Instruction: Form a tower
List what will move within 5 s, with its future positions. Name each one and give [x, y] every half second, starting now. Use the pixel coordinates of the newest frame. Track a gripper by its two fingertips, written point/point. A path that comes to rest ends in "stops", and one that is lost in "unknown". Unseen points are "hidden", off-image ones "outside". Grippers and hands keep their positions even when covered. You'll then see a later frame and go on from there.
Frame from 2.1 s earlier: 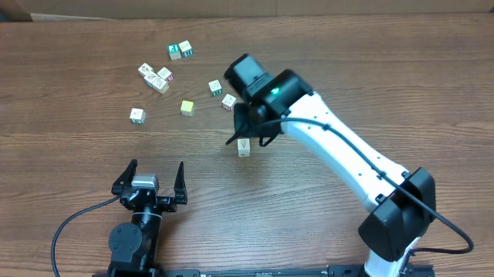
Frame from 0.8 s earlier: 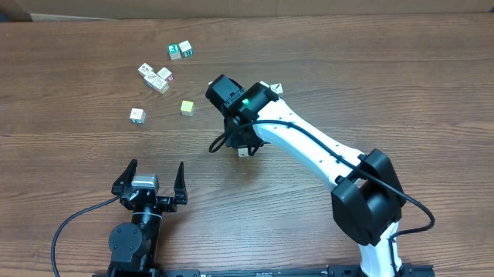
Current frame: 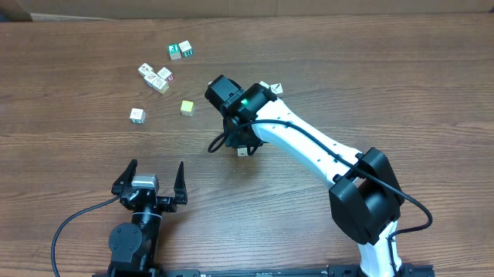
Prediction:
robot's right gripper: [242, 141]/[250, 140] [240, 141]/[252, 139] [240, 141]/[251, 139] [238, 141]/[249, 140] [230, 143]/[257, 139] [230, 144]/[260, 143] [233, 146]/[257, 147] [238, 146]/[255, 146] [236, 146]/[254, 147] [238, 147]/[255, 148] [242, 148]/[252, 149]

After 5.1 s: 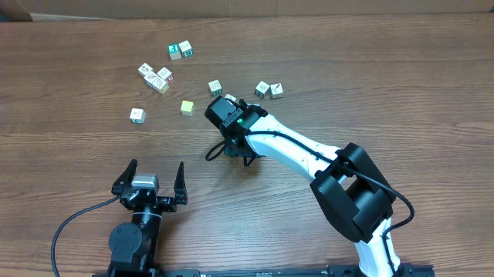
robot's right gripper: [242, 148]/[253, 149] [240, 148]/[251, 147] [241, 147]/[250, 147] [231, 147]/[259, 146] [229, 143]/[257, 141] [224, 116]/[254, 115] [207, 102]/[246, 101] [219, 92]/[257, 95] [264, 69]/[300, 80] [275, 69]/[295, 72] [276, 80]/[291, 82]

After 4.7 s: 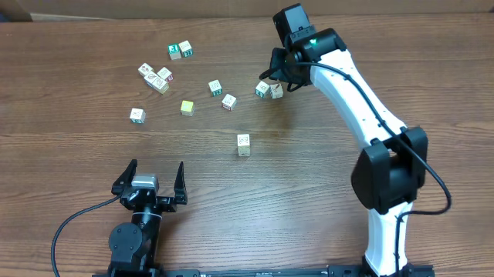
white block with blue side: [276, 91] [276, 91] [276, 91] [278, 96] [280, 101] [282, 105] [283, 109] [285, 110] [285, 110] [284, 110] [282, 107]
robot's right gripper: [276, 72]/[292, 74] [275, 75]/[289, 77] [278, 81]/[291, 83] [277, 77]/[289, 79] [282, 90]/[295, 91] [283, 95]/[299, 96] [282, 105]/[297, 106] [281, 108]/[296, 109] [281, 108]/[294, 109] stops

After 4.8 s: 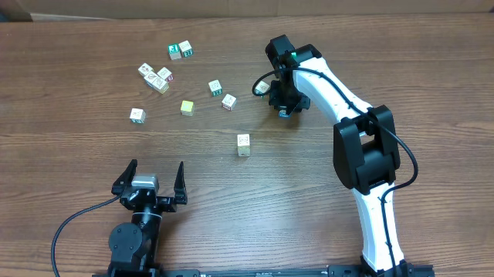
white block with blue side: [284, 110] [280, 102] [276, 94] [276, 96] [280, 89] [283, 86] [281, 92] [258, 113] [249, 123] [244, 129] [242, 132]
robot's right gripper: [284, 108]/[291, 108] [285, 98]/[293, 98] [274, 91]/[282, 91] [274, 97]/[282, 97] [277, 83]/[286, 84] [280, 86]/[289, 86] [276, 87]/[285, 87] [254, 111]/[262, 111] [242, 129]/[250, 128] [242, 130]/[250, 130] [239, 133]/[247, 132]

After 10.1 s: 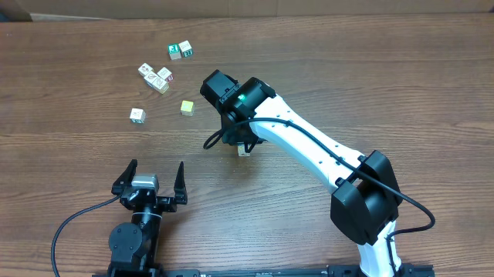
robot's right gripper: [240, 138]/[250, 137] [234, 138]/[255, 136] [236, 112]/[271, 114] [269, 91]/[305, 100] stops

